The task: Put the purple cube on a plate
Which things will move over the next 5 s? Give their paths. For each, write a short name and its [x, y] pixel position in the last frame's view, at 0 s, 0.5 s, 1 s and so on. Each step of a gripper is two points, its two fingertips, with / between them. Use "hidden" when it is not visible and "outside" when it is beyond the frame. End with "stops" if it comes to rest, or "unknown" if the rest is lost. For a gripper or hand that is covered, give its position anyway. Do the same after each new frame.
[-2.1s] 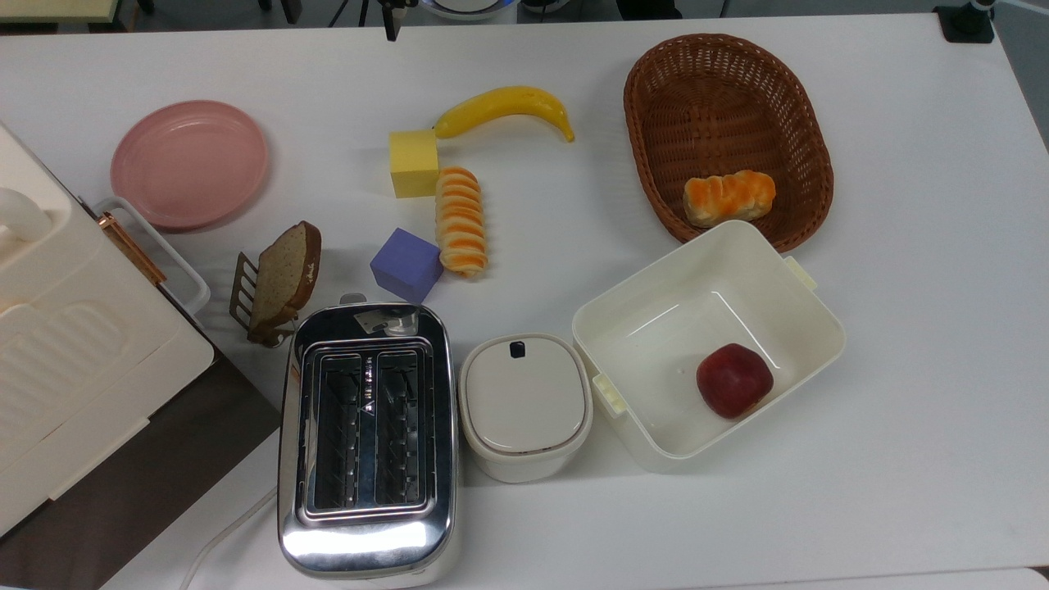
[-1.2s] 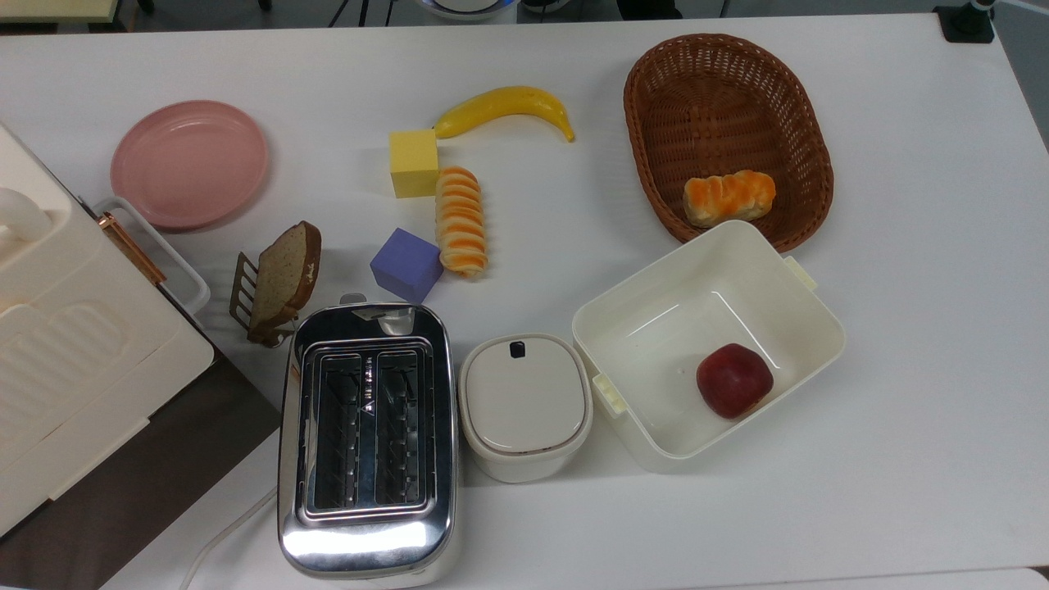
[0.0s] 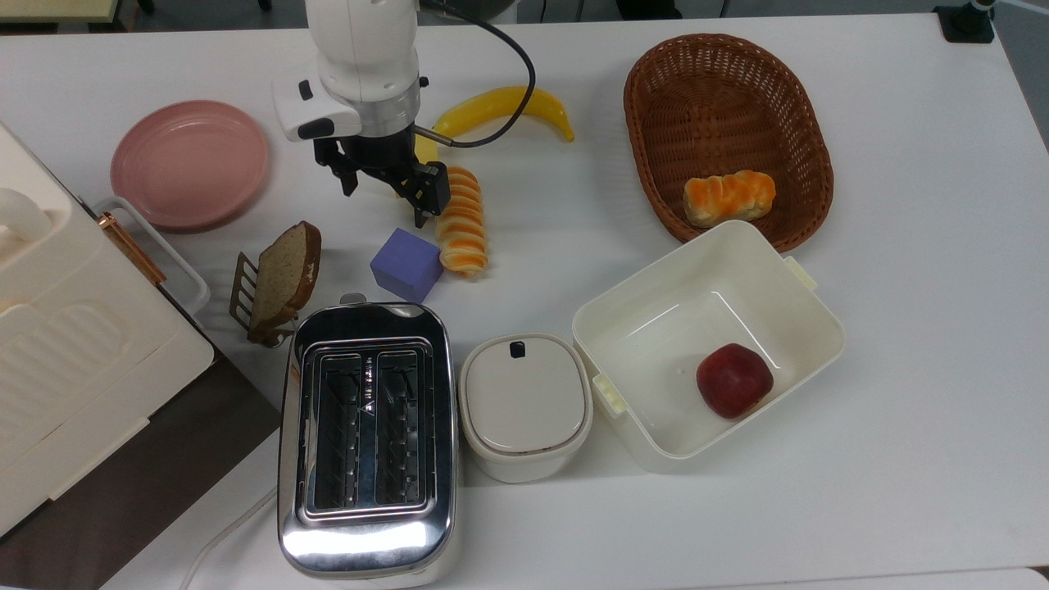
purple cube: [406, 265] [406, 265] [406, 266] [403, 267] [387, 238] [312, 161] [216, 111] [189, 117] [196, 154] [202, 163] [204, 160]
gripper: [353, 192]/[420, 221] [345, 219]/[409, 250] [365, 242]/[426, 276] [383, 259]/[430, 287] [373, 255]/[412, 277] [307, 143]/[352, 166] [163, 84]/[198, 111] [177, 118]/[211, 145] [178, 143]/[211, 169] [171, 138]/[216, 173] [165, 131]/[219, 170]

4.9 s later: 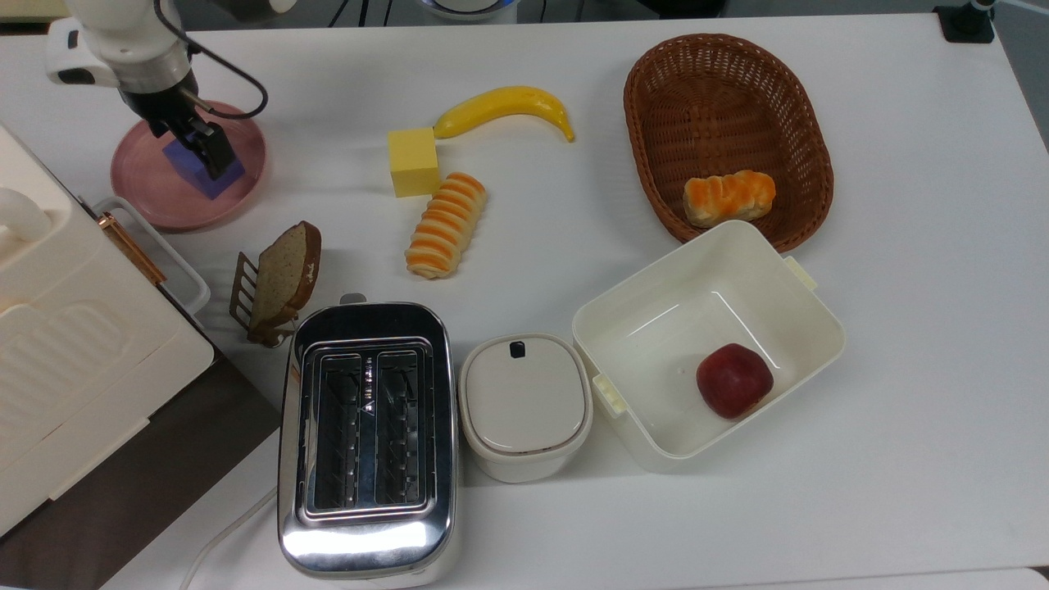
gripper: [165, 136]/[217, 175] [245, 105]/[317, 135] [389, 127]/[465, 148] [375, 107]/[448, 128] [375, 107]/[446, 125] [377, 110]/[444, 128] [381, 133]/[446, 150] [384, 142]/[444, 157] [393, 147]/[434, 158] stops

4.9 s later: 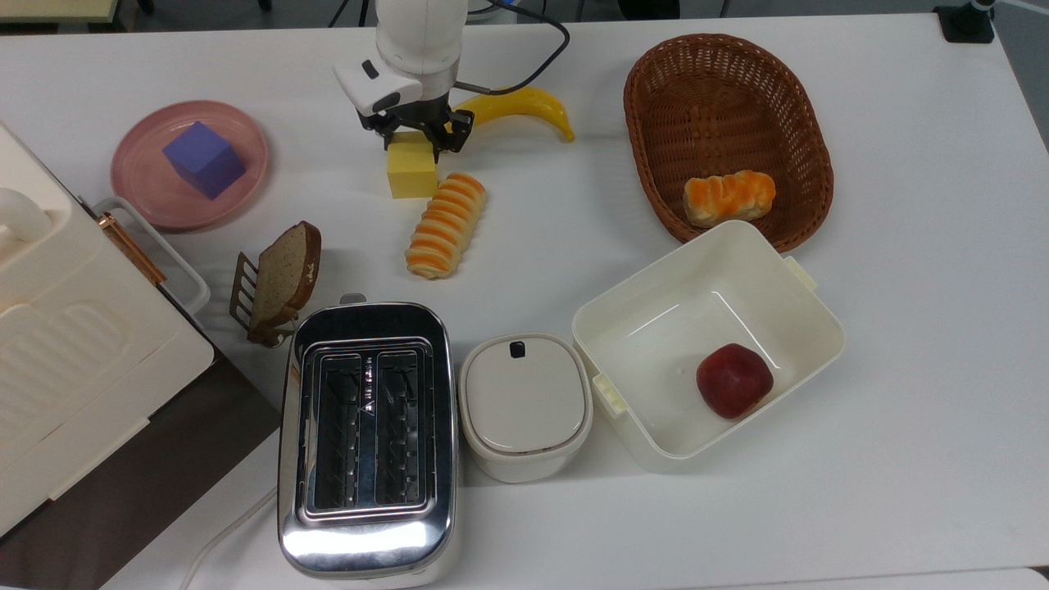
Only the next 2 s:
gripper: [392, 147]/[435, 158] [376, 140]/[441, 156] [338, 88]/[414, 114] [355, 65]/[439, 90] [361, 38]/[448, 61]

